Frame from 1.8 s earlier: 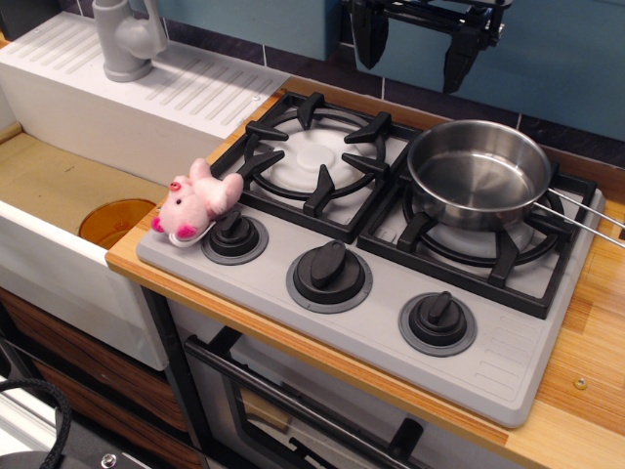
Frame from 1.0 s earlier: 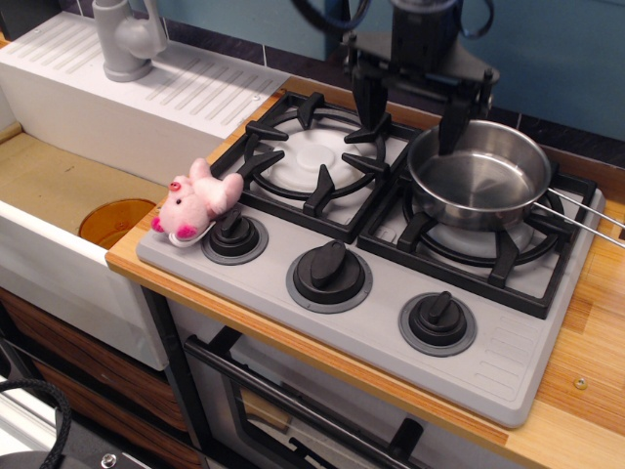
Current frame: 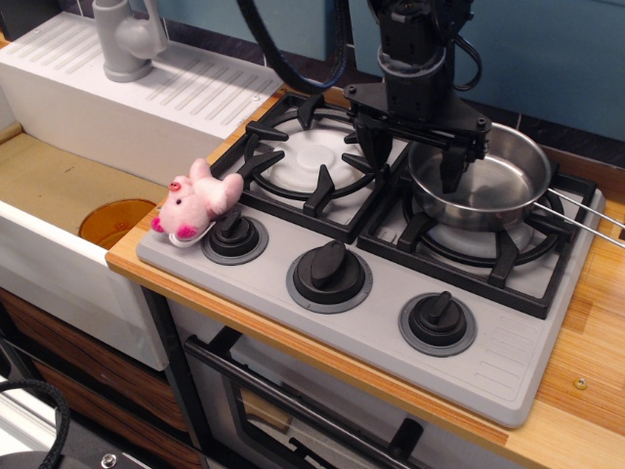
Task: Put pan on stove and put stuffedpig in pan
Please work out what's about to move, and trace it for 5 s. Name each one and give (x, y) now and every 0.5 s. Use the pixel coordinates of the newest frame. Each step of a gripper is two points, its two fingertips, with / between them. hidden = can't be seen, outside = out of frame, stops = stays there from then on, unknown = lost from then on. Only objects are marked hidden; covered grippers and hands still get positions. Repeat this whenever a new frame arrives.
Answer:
silver metal pan: (481, 178) (479, 181) (471, 175) (453, 155) (436, 131) (387, 101) (352, 82) (331, 80) (319, 92) (308, 112) (302, 122)
black robot gripper: (378, 168)/(449, 192) (392, 170)/(428, 185) (394, 161)/(409, 170) (377, 135)/(393, 144) (361, 107)/(377, 116) (317, 77)/(332, 87) (282, 60)/(297, 70) (263, 59)/(277, 70) (253, 75)/(266, 86) (247, 83)/(274, 96) (229, 90)/(283, 112)

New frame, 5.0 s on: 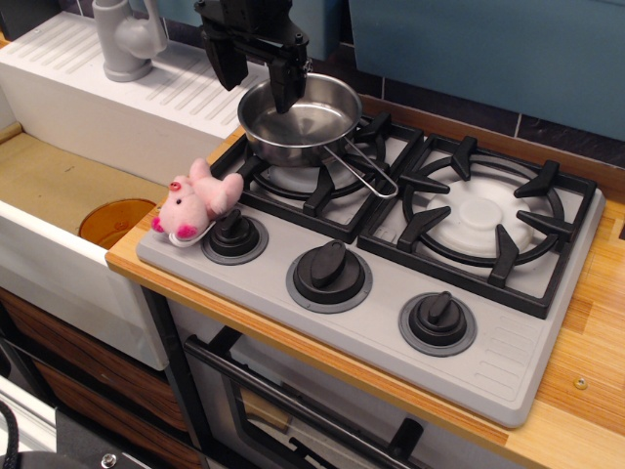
pink stuffed pig: (196, 202) (196, 202) (196, 202) (196, 202) (196, 202) (196, 202) (196, 202) (197, 202) (198, 199) (195, 175) (192, 139)
black robot gripper: (229, 90)/(283, 112) (237, 72)/(292, 97) (241, 71)/(297, 95) (201, 80)/(259, 105) (179, 120)/(232, 144) (168, 166)/(214, 190) (159, 199)/(203, 224) (162, 208)/(207, 235) (172, 213)/(207, 236) (173, 193)/(201, 211) (167, 157)/(197, 175)

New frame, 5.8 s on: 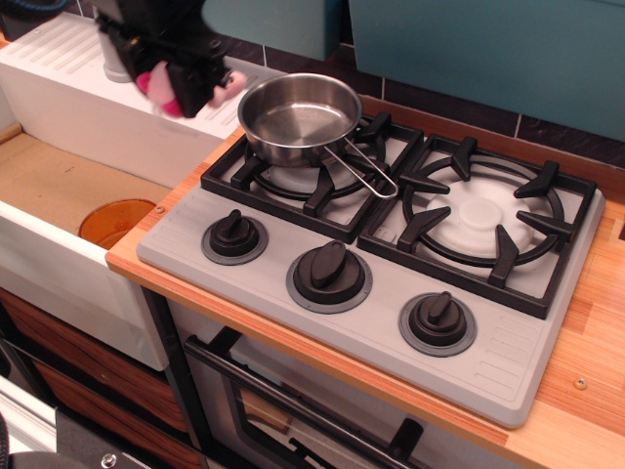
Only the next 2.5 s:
pink stuffed pig: (187, 82) (232, 76) (276, 70) (295, 96) (302, 119) (302, 119)
black robot gripper: (159, 100)/(190, 117) (204, 93)/(236, 109) (248, 86)/(281, 102) (250, 82)/(297, 105) (238, 77)/(300, 106) (228, 76)/(293, 106)

